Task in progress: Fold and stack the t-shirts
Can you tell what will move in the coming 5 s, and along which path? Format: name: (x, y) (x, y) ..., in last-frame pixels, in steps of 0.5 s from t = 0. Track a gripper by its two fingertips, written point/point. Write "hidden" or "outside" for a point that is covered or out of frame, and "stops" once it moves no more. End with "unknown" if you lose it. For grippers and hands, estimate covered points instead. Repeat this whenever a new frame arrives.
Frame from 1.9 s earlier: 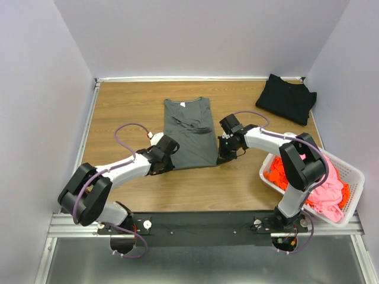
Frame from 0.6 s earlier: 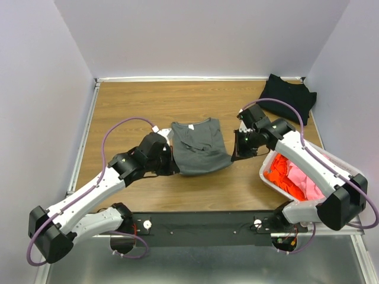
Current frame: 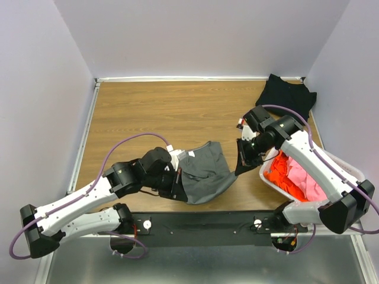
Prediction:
grey t-shirt: (205, 173) (203, 174) (202, 173) (203, 170) (201, 165) (199, 160) stops
robot's left gripper: (188, 200)/(188, 200) (185, 201)/(185, 201) (186, 197)/(186, 197) (183, 186)/(183, 186) (175, 172)/(175, 172) (168, 163)/(168, 163) (158, 157)/(167, 155) (149, 136)/(167, 133) (152, 160)/(169, 158) (158, 160)/(175, 157) (169, 159)/(185, 156)
robot's right gripper: (236, 174)/(236, 174) (236, 170)/(236, 170) (233, 157)/(233, 157) (228, 147)/(228, 147) (223, 137)/(223, 137) (215, 128)/(215, 128) (209, 122)/(214, 123) (208, 112)/(221, 115) (213, 136)/(226, 139) (215, 136)/(227, 139) (215, 144)/(226, 147)

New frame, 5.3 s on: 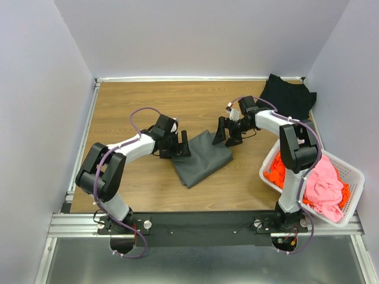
grey t-shirt: (201, 158) (204, 153) (207, 147) (213, 136) (225, 112) (250, 93) (262, 88) (278, 84) (282, 87) (285, 97) (286, 99)
robot's left gripper: (174, 157)/(190, 154) (175, 157)/(190, 155) (174, 153)/(190, 151) (162, 144)/(179, 141) (159, 154)/(175, 151) (157, 159)/(173, 155) (155, 164)/(173, 159) (155, 166)/(172, 162) (155, 167)/(172, 163) (155, 165)/(171, 161) (151, 157)/(169, 152)
robot's right gripper: (213, 143)/(224, 146) (205, 147)/(215, 147) (214, 147)/(214, 147) (224, 123)/(224, 123) (237, 103)/(237, 103) (258, 83)/(258, 83) (272, 80)/(272, 80) (291, 70)/(291, 70) (296, 78)/(296, 78) (296, 89)/(311, 100) (300, 93)/(316, 104)

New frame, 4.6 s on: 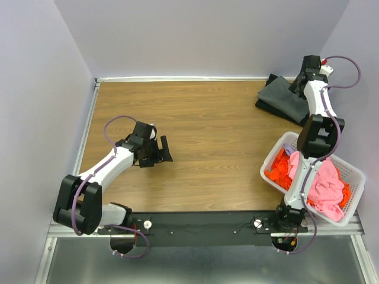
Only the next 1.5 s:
robot's left gripper: (154, 164)/(171, 160) (150, 154)/(167, 149) (144, 143)/(162, 138) (140, 140)/(158, 134)
robot's right gripper: (297, 93)/(312, 104) (293, 95)/(311, 105) (232, 125)/(251, 127) (229, 136)/(248, 137)

